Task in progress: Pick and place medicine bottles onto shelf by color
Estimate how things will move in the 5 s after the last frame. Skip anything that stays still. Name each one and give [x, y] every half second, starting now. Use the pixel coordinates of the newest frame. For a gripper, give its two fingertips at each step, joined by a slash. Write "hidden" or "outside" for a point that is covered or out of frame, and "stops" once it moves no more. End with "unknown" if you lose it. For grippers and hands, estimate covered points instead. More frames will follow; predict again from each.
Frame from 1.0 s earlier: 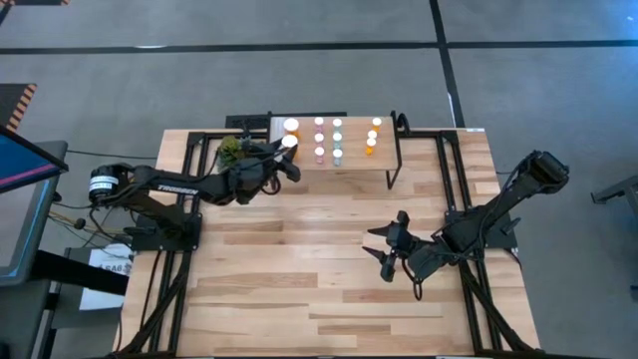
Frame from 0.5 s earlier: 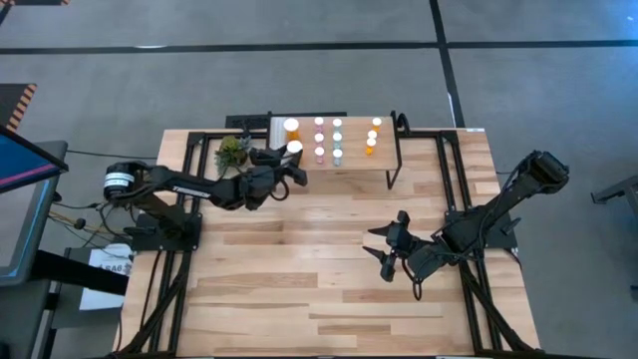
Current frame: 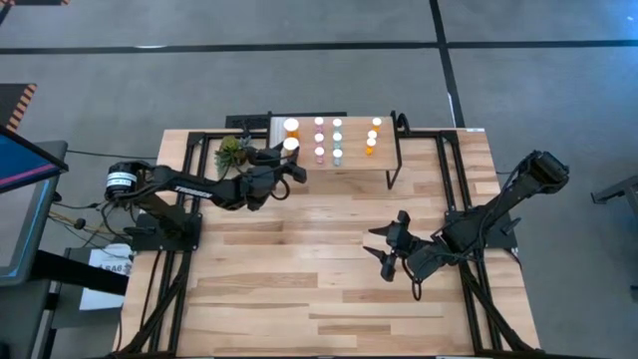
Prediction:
robot's left gripper: [286, 142]/[297, 147] [286, 143]/[300, 149] [288, 141]/[305, 149] [272, 136]/[291, 144] [277, 164]/[283, 172] [250, 189]/[250, 189] [244, 202]/[244, 202] [249, 213]/[249, 213] [249, 215]/[249, 215] stops
robot's right gripper: [363, 247]/[369, 230] [363, 247]/[369, 231] [363, 247]/[369, 231] [363, 248]/[369, 231] [370, 259]/[371, 241] [399, 231]/[398, 223] [412, 222]/[412, 222] [406, 227]/[406, 226] stops

